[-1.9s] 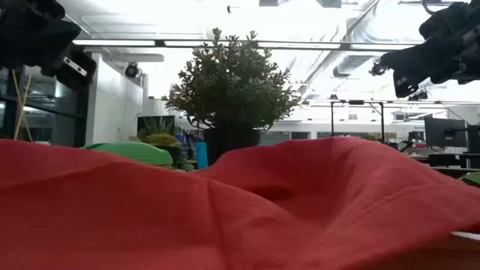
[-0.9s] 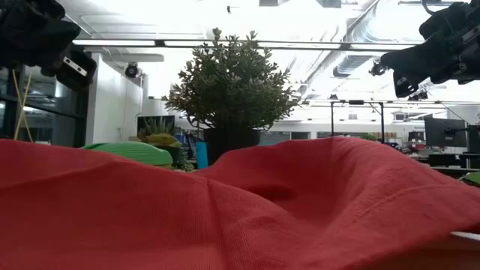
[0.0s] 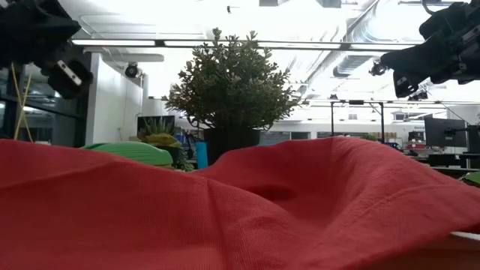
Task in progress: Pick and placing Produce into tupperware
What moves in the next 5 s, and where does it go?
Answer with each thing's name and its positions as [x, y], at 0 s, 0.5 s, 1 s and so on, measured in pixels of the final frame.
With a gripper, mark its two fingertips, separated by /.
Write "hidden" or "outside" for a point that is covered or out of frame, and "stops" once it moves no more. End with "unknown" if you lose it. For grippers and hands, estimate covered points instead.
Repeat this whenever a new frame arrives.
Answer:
robot's left gripper: [79, 36]/[79, 36] [94, 44]/[94, 43] [109, 44]/[109, 44] [116, 52]/[116, 52] [117, 44]/[117, 44] [117, 44]/[117, 44] [116, 45]/[116, 45] [115, 49]/[115, 49] stops
robot's right gripper: [382, 62]/[382, 62] [374, 43]/[374, 43] [367, 56]/[367, 56] outside [364, 32]/[364, 32] [370, 83]/[375, 87] [364, 121]/[371, 124] [360, 143]/[366, 144] [371, 162]/[378, 163] [363, 161]/[373, 164] [365, 168]/[374, 170]

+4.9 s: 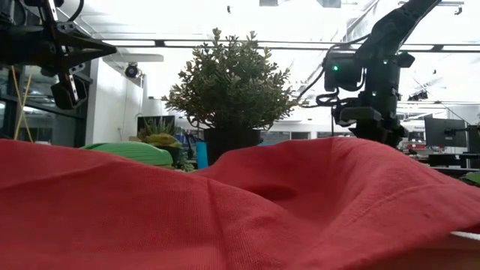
small red fruit: hidden hidden hidden hidden hidden hidden hidden hidden [347, 123] [317, 73] [307, 48]
robot's right gripper: [367, 168]/[375, 170] [365, 168]/[373, 170] [374, 175]/[382, 177] [369, 175]/[375, 176] [371, 175]/[374, 176] [372, 175]/[374, 176] [372, 175]/[374, 176] [363, 162]/[365, 163] [341, 123]/[344, 124] [312, 72]/[314, 75] [303, 49]/[305, 52]

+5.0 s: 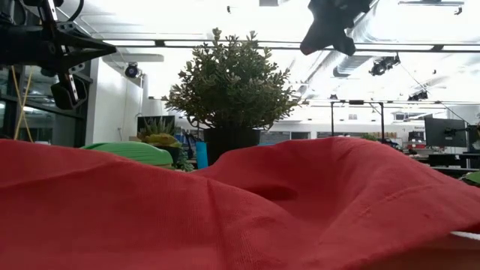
small red fruit: [307, 48] [297, 38] [291, 32] [277, 36] [264, 40] hidden hidden hidden hidden hidden hidden
robot's right gripper: [303, 49]/[305, 52] [301, 47]/[302, 50] [286, 33]/[287, 36] [271, 32]/[273, 36] [257, 42]/[258, 46] [236, 43]/[238, 46] [226, 55]/[228, 58] [233, 65]/[235, 68] [236, 97]/[238, 99] [240, 123]/[242, 125] [247, 142]/[249, 143]

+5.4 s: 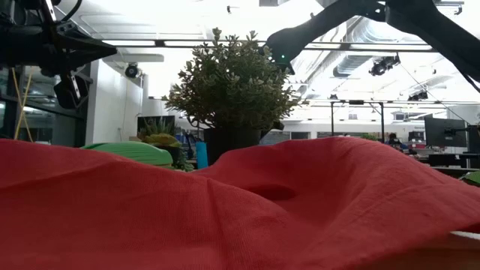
robot's right gripper: [248, 146]/[250, 147] [248, 146]/[250, 147] [246, 145]/[250, 147] [244, 144]/[248, 147] [243, 144]/[250, 147] [240, 120]/[247, 124] [256, 99]/[260, 104] [276, 85]/[280, 91] [290, 46]/[293, 52] [292, 44]/[296, 49] [329, 88]/[333, 92]

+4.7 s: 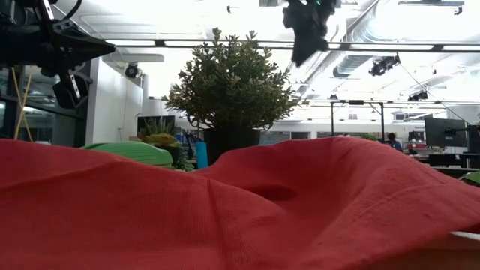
robot's left gripper: [114, 52]/[114, 52] [116, 54]/[116, 54] [119, 58]/[119, 58] stops
robot's right gripper: [296, 65]/[300, 69] [349, 98]/[352, 101] [348, 113]/[351, 114] [343, 126]/[346, 128] [346, 141]/[347, 144] [346, 152]/[347, 156] [349, 165]/[350, 168] [349, 167]/[350, 169] [352, 167]/[354, 169] [352, 155]/[354, 158] [338, 123]/[342, 130]

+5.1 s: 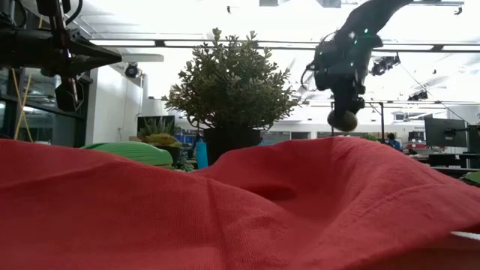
brown kiwi: [343, 121] [335, 85] [331, 52] [322, 16] [309, 3] [293, 9] [277, 22] [263, 40] hidden hidden hidden
robot's right gripper: [336, 118]/[341, 125] [327, 80]/[332, 90] [325, 49]/[329, 62] [315, 3]/[315, 21] outside/[303, 6] outside/[287, 14] [266, 14]/[265, 32] [250, 49]/[254, 62] [242, 89]/[246, 97] [240, 119]/[244, 124] [242, 138]/[247, 142]

